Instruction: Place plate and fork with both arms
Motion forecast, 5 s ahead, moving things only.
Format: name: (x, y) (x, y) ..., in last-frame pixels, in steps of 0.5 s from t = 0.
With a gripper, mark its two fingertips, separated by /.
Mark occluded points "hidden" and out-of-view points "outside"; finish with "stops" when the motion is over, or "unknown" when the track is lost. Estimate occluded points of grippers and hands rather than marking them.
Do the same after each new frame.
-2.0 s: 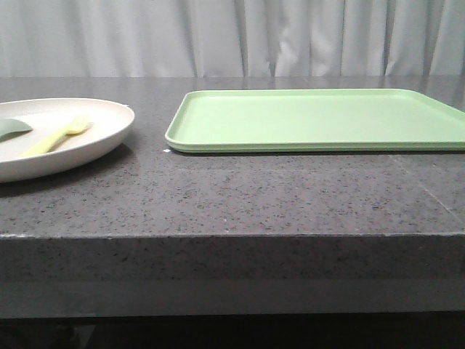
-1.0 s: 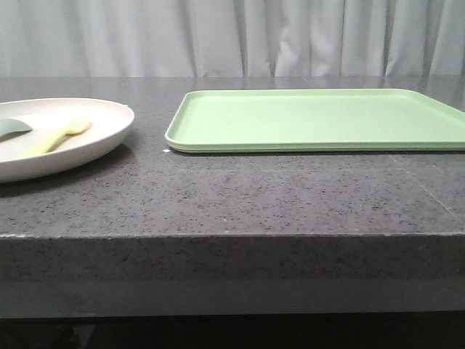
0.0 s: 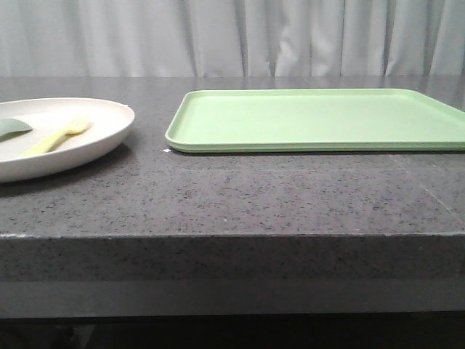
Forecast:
pale pink plate: (55, 137) (55, 137) (55, 137) (55, 137) (55, 137) (55, 137) (55, 137) (58, 136) (61, 103) (111, 44) (253, 73)
yellow fork: (55, 137) (55, 137) (55, 137) (55, 137) (55, 137) (55, 137) (55, 137) (56, 138) (62, 112) (143, 43) (281, 75)
grey-green spoon: (9, 129) (9, 129) (9, 129) (9, 129) (9, 129) (9, 129) (9, 129) (13, 124) (17, 84) (70, 41) (214, 71)
robot's left gripper: outside outside outside outside outside outside outside outside outside outside (182, 70)/(184, 69)

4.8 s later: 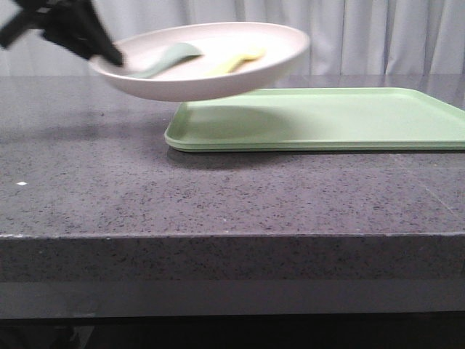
pale pink plate: (201, 61) (338, 92) (322, 99) (316, 106) (314, 109) stops
yellow fork: (234, 63) (359, 94) (341, 104) (338, 109) stops
grey-green spoon: (167, 60) (292, 90) (279, 96) (277, 103) stops
robot's left gripper: (115, 61)/(117, 60) (242, 89)/(244, 88) (233, 94)/(235, 93) (221, 98)/(241, 87) (221, 54)/(236, 46) outside (34, 2)/(34, 2) outside outside outside outside
robot's right gripper: outside outside outside outside outside outside outside outside outside (334, 36)/(383, 48) (313, 97)/(358, 107)

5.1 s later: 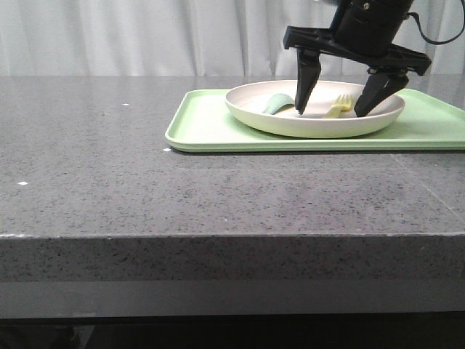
yellow fork: (336, 111) (331, 110) (384, 60) (414, 55) (425, 84) (437, 114) (440, 121) stops
robot's right gripper: (313, 100)/(358, 109) (330, 107)/(343, 110) (346, 66)/(353, 67) (444, 70)/(453, 71) (442, 115)/(462, 115) (456, 14)/outside outside outside outside stops

